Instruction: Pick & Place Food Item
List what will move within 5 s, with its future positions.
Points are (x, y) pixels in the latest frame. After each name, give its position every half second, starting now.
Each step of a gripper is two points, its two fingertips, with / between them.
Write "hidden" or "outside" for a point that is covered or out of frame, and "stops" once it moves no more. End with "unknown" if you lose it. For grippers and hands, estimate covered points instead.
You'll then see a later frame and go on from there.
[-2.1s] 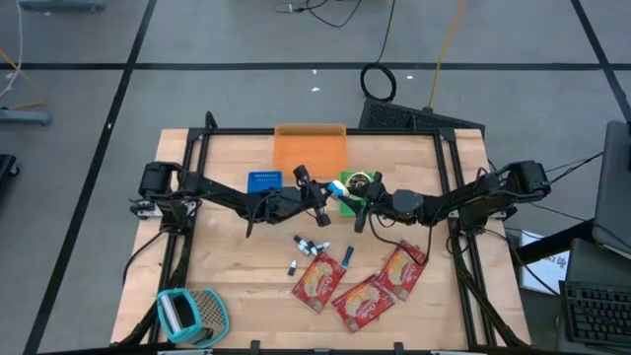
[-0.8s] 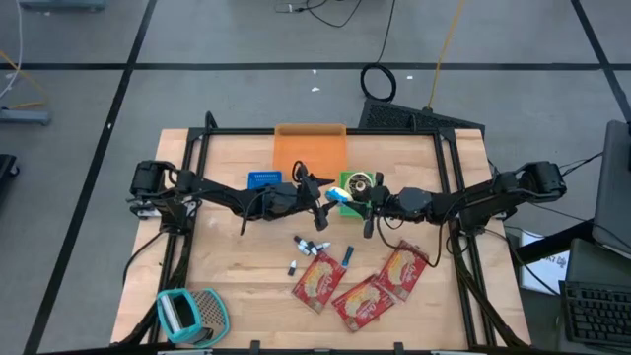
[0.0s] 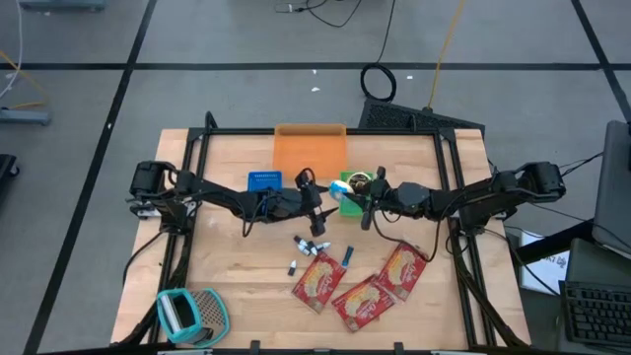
blue frosted donut: (341, 190) (348, 187) (354, 181) (358, 194) (360, 202) stops
robot's right gripper: (344, 191)/(345, 187) (353, 186)/(354, 183) (357, 182)/(358, 179) (361, 199)/(361, 195) (363, 204)/(363, 201) (360, 206)/(361, 203) (358, 208)/(358, 206) (357, 208)/(358, 206) (357, 209)/(358, 199) (357, 202)/(359, 191) (365, 192)/(370, 181)

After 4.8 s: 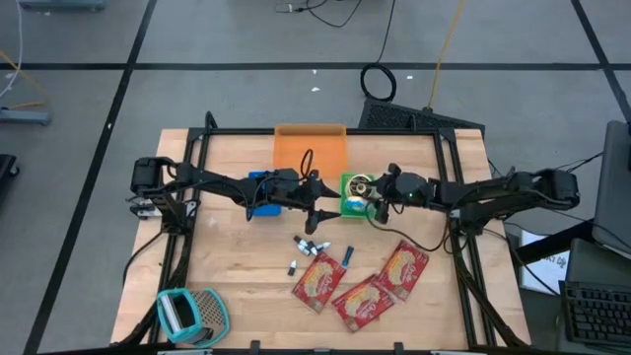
red snack packet: (402, 270) (402, 270) (402, 270) (402, 270) (402, 270) (405, 276) (400, 277) (398, 266) (385, 259) (377, 238) (370, 216)
robot's right gripper: (362, 195)/(365, 184) (366, 194)/(369, 182) (384, 231)/(383, 218) (405, 248)/(406, 236) (402, 250)/(403, 237) (408, 256)/(409, 246) (410, 253)/(410, 249) (407, 248)/(407, 248) (397, 238)/(397, 238) (392, 202)/(392, 202) (388, 197)/(388, 197)

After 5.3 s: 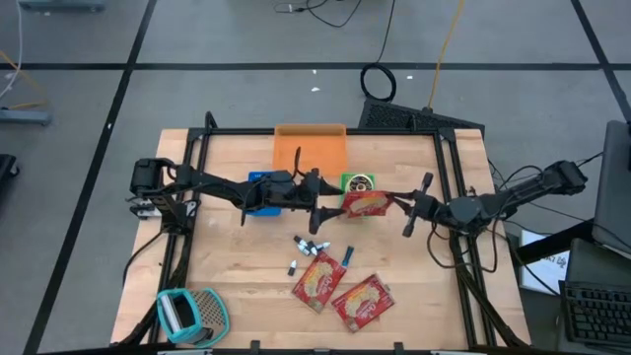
red snack packet: (366, 203) (358, 206) (356, 202) (349, 187) (329, 155) (317, 138) (318, 142) (319, 146) (319, 149) stops
robot's left gripper: (345, 193)/(346, 210) (344, 185)/(347, 201) (346, 193)/(346, 195) (337, 171)/(338, 171) (309, 127)/(309, 127) (308, 128)/(308, 128) (310, 136)/(310, 136) (311, 138)/(312, 138) (310, 138)/(313, 139) (305, 135)/(313, 135) (298, 130)/(306, 133)
robot's right gripper: (388, 194)/(388, 194) (381, 198)/(381, 198) (381, 198)/(381, 198) (381, 198)/(383, 194) (388, 191)/(395, 178) stops

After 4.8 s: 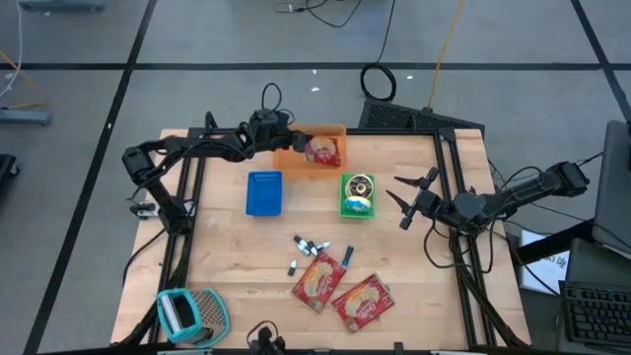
red snack packet: (363, 303) (363, 303) (363, 303) (363, 303) (363, 303) (362, 305) (359, 303) (356, 289) (355, 278) (357, 266) (361, 249)
robot's left gripper: (304, 134)/(312, 136) (297, 127)/(305, 132) (301, 162)/(306, 174) (289, 211)/(290, 225) (290, 205)/(292, 218) (291, 201)/(293, 214) (295, 207)/(299, 219) (298, 205)/(302, 216) (298, 205)/(302, 216) (303, 217)/(306, 227) (322, 223)/(326, 236)
robot's right gripper: (387, 190)/(394, 178) (387, 189)/(394, 177) (386, 204)/(391, 191) (384, 264)/(380, 250) (377, 288)/(372, 276) (375, 284)/(371, 272) (376, 279)/(374, 275) (372, 271)/(372, 271) (375, 262)/(375, 262) (373, 255)/(373, 255) (380, 235)/(380, 235)

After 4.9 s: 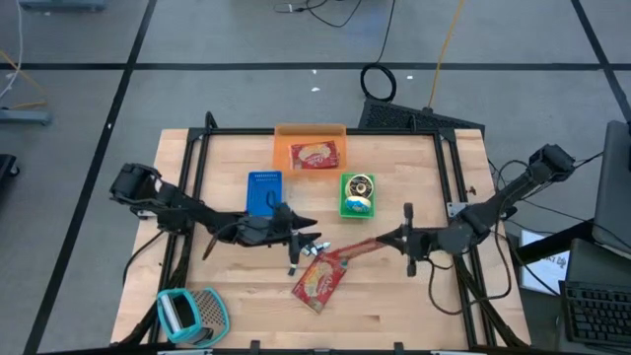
red snack packet: (357, 249) (377, 245) (380, 240) (380, 240) (379, 239) (374, 239) (368, 231) (364, 213) (364, 202) (364, 197) (360, 193)
robot's left gripper: (318, 223)/(322, 234) (329, 225)/(332, 238) (330, 230)/(334, 242) (331, 224)/(335, 236) (331, 222)/(335, 234) (331, 222)/(335, 234) (331, 223)/(335, 233) (333, 217)/(337, 222) (342, 207)/(347, 214) (340, 196)/(347, 202) (340, 192)/(346, 196)
robot's right gripper: (377, 239)/(377, 239) (389, 229)/(389, 229) (389, 241)/(389, 240) (401, 243)/(399, 226) (399, 244)/(397, 229) (396, 239)/(396, 239) (384, 247)/(384, 247) (383, 220)/(383, 220) (382, 210)/(382, 210) stops

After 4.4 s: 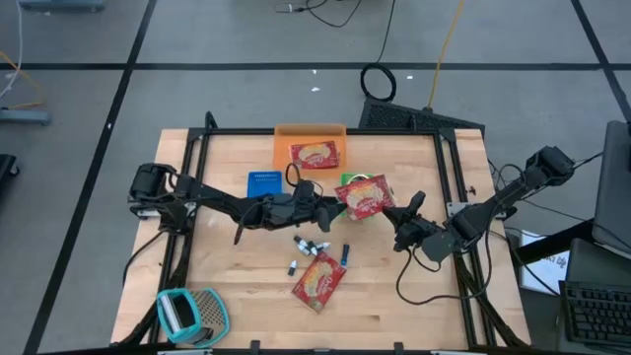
red snack packet: (365, 197) (361, 194) (358, 190) (354, 186) (340, 170) (325, 154) (318, 147) stops
robot's left gripper: (342, 198)/(348, 203) (340, 192)/(346, 196) (341, 191)/(344, 193) (338, 176)/(338, 177) (320, 144)/(320, 144) (313, 133)/(313, 133) (314, 131)/(314, 131) (315, 138)/(315, 138) (311, 138)/(312, 138) (305, 136)/(310, 136) (300, 135)/(308, 135)
robot's right gripper: (382, 208)/(382, 208) (382, 206)/(382, 206) (382, 207)/(382, 207) (377, 217)/(377, 216) (371, 220)/(372, 213) (367, 203)/(368, 197) (369, 207)/(370, 201) stops

